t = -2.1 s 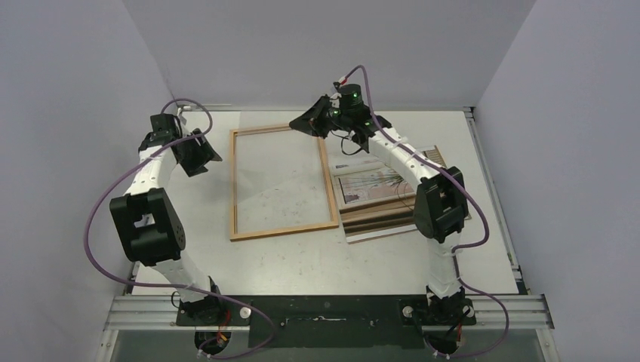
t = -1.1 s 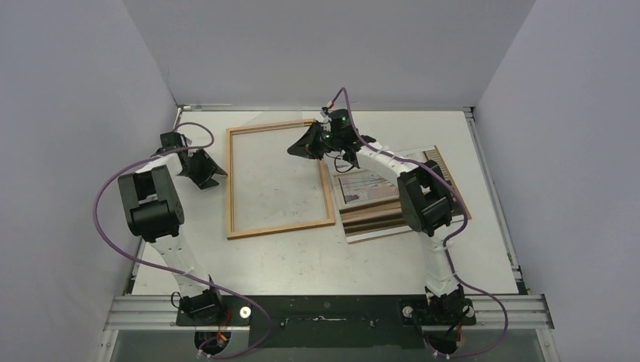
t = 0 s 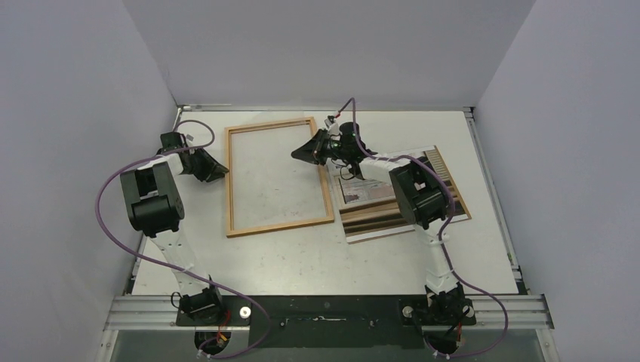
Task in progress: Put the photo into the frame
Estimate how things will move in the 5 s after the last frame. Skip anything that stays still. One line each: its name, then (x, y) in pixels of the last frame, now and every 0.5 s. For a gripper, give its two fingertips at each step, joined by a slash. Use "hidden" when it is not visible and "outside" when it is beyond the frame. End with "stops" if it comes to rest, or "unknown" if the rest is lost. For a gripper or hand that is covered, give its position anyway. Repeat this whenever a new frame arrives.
robot's right gripper: (291, 155)/(292, 156) (293, 156)/(293, 157) (293, 157)/(294, 158) (292, 153)/(293, 154) (293, 155)/(294, 156) (293, 154)/(293, 155) (295, 161)/(297, 164) (295, 165)/(307, 172) (312, 159)/(327, 167) (317, 160)/(331, 164) (322, 169)/(326, 169)

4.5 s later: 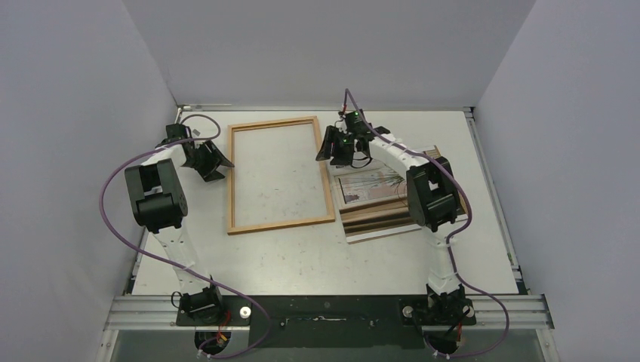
robot's left gripper: (224, 176)/(233, 166) (224, 176)/(233, 166) (224, 176)/(233, 166) (226, 176)/(235, 166) (227, 176)/(236, 167) (227, 176)/(236, 167) (227, 176)/(236, 167) (227, 175)/(236, 167) (223, 167)/(234, 156) (225, 158)/(235, 149) (229, 155)/(237, 147)
robot's right gripper: (317, 160)/(330, 163) (323, 169)/(326, 169) (326, 173)/(329, 173) (321, 174)/(327, 175) (320, 176)/(329, 177) (315, 175)/(328, 176) (320, 178)/(328, 178) (321, 177)/(330, 178) (325, 141)/(336, 144) (318, 136)/(326, 138) (317, 137)/(324, 137)

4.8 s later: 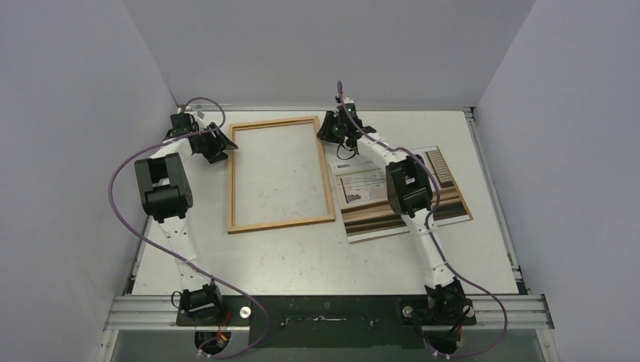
wooden picture frame: (277, 174) (278, 174) (281, 176) (288, 184) (294, 191) (294, 191) (294, 191) (293, 191) (284, 190) (279, 189) (279, 189)
clear glazing sheet: (277, 174) (278, 174) (281, 176) (288, 184) (294, 191) (294, 191) (294, 191) (293, 191) (284, 190) (279, 189) (279, 189)
robot's left gripper: (229, 155)/(237, 147) (230, 155)/(238, 147) (234, 154)/(242, 147) (244, 167)/(251, 162) (237, 171)/(248, 163) (235, 163)/(247, 155) (245, 166)/(257, 159) (250, 165)/(262, 158) (255, 164)/(267, 156) (308, 167)/(320, 160) (343, 185)/(360, 181)
robot's right gripper: (317, 136)/(323, 137) (317, 137)/(323, 137) (322, 139)/(327, 138) (336, 152)/(340, 151) (343, 156)/(352, 156) (362, 166)/(371, 167) (347, 190)/(352, 190) (340, 196)/(345, 197) (328, 192)/(334, 193) (386, 158)/(410, 166) (426, 197)/(451, 211)

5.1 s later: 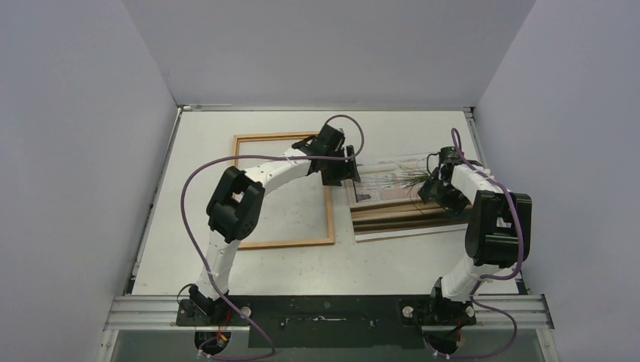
photo print with white back: (409, 195) (409, 195) (409, 195) (409, 194) (410, 193) (411, 192) (412, 191) (403, 170) (344, 138) (325, 136) (326, 135)
robot's left gripper: (342, 183)/(359, 179) (344, 188)/(360, 184) (347, 189)/(353, 187) (348, 188)/(354, 185) (357, 181)/(360, 179) (357, 183)/(362, 180) (361, 186)/(362, 185) (361, 153)/(362, 152) (321, 121)/(322, 122) (304, 133)/(305, 135) (293, 124)/(294, 125)
robot's right gripper: (426, 203)/(448, 217) (423, 207)/(438, 217) (409, 208)/(421, 217) (408, 209)/(420, 217) (408, 209)/(419, 217) (404, 209)/(416, 216) (404, 208)/(416, 216) (411, 168)/(426, 177) (420, 118)/(440, 126) (388, 122)/(411, 121) (358, 134)/(386, 122)

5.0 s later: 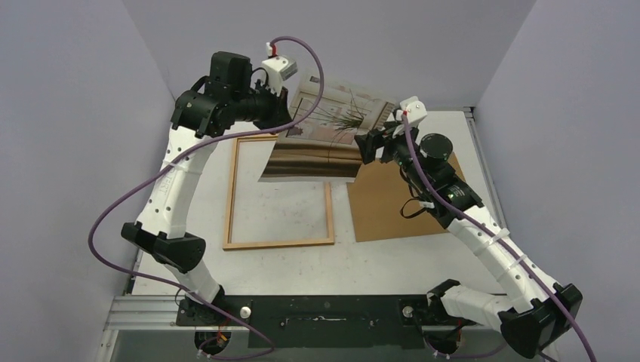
photo print with white back: (327, 133) (299, 114) (277, 122) (276, 117) (275, 115) (282, 122) (285, 120) (287, 116) (296, 141) (268, 158) (264, 173)
robot's left gripper: (292, 123)/(294, 124) (279, 107)/(280, 106) (269, 97)/(270, 96) (265, 98)/(266, 97) (262, 93)/(263, 91) (259, 94)/(259, 93) (245, 103)/(256, 81) (220, 110)/(241, 92) (201, 136)/(228, 121) (190, 176)/(214, 159) (193, 188)/(215, 170)
robot's right gripper: (356, 136)/(383, 123) (309, 183)/(331, 157) (312, 170)/(332, 146) (309, 161)/(318, 151) (311, 154)/(316, 148) (310, 141)/(313, 138) (315, 137)/(317, 136) (316, 113)/(318, 112) (299, 123)/(301, 123) (268, 142)/(270, 142) (288, 153)/(289, 154)

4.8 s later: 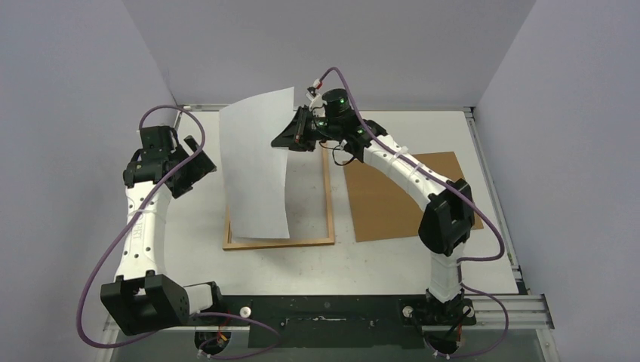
photo print with white back: (256, 165) (281, 191) (286, 189) (286, 185) (282, 183) (278, 185) stops
robot's left gripper: (191, 186)/(214, 168) (202, 188)/(223, 172) (212, 190)/(230, 176) (216, 191)/(230, 179) (222, 191)/(233, 183) (225, 191)/(234, 184) (227, 189)/(232, 185) (227, 189)/(232, 185) (225, 188)/(233, 181) (217, 175)/(228, 166) (261, 162)/(275, 155)
robot's right gripper: (273, 144)/(275, 145) (312, 173)/(313, 174) (317, 169)/(319, 169) (313, 162)/(314, 163) (307, 163)/(308, 164) (304, 162)/(306, 163) (306, 170)/(308, 171) (305, 170)/(308, 172) (305, 169)/(312, 173) (338, 142)/(352, 148) (425, 152)/(444, 164)

